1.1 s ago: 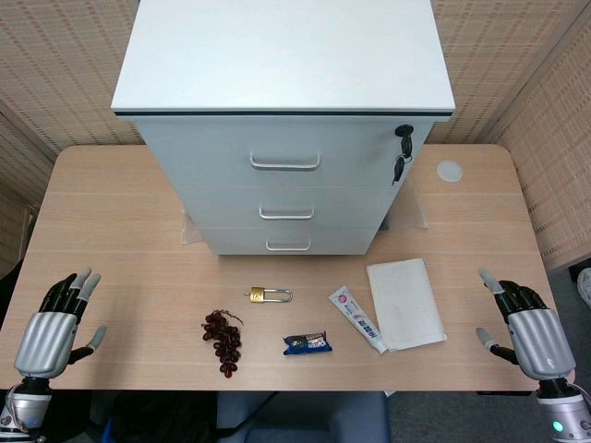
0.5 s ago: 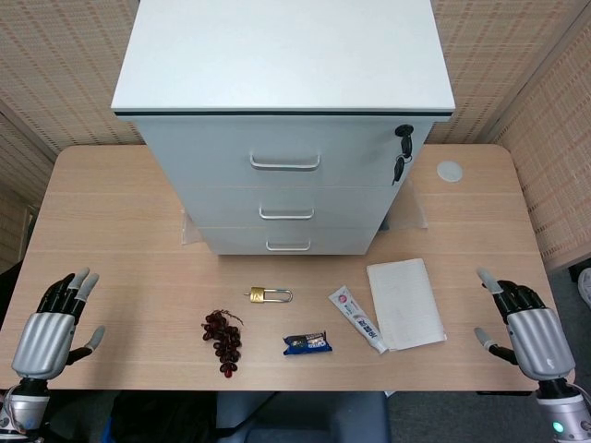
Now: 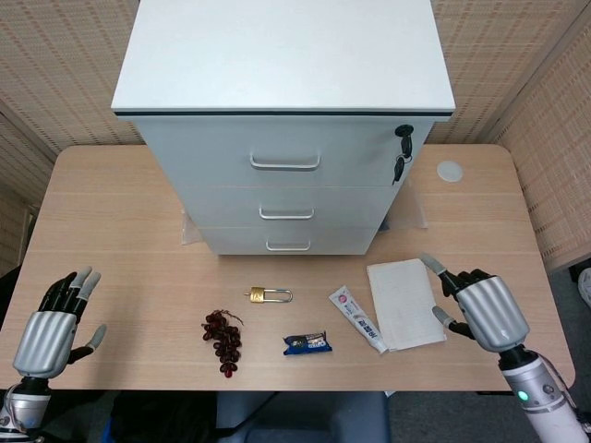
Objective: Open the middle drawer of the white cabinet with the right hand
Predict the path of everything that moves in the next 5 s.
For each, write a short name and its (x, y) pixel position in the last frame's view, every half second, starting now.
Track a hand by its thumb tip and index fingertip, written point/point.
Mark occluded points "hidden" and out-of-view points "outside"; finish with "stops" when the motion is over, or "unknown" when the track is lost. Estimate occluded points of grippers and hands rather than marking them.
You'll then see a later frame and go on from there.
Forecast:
white middle drawer: (286, 208) (286, 208) (286, 208) (286, 208) (286, 208) (286, 209) (286, 213) (286, 221) (285, 228) (285, 234) (285, 241)
right robot hand: (435, 308)/(423, 257) (385, 282)/(363, 241) (350, 261)/(327, 230) (339, 251)/(319, 224) (327, 244)/(307, 216) (319, 242)/(300, 215) (321, 250)/(302, 224) (324, 266)/(302, 241) (321, 281)/(298, 258) (318, 296)/(293, 275) (317, 311)/(289, 290)

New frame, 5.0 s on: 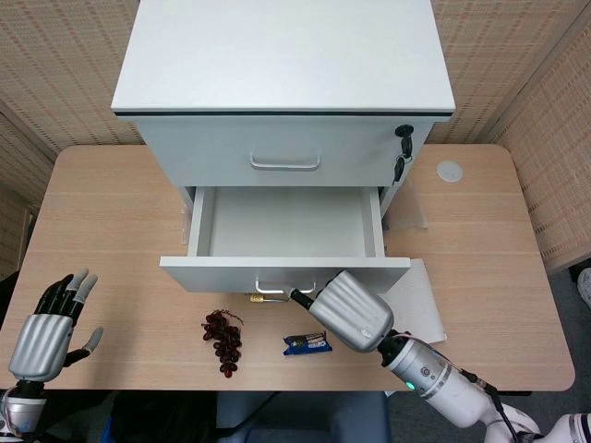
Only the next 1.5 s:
right robot hand: (316, 311)/(288, 292) (367, 300)/(340, 269) (464, 287)/(452, 251) (497, 306)/(490, 259)

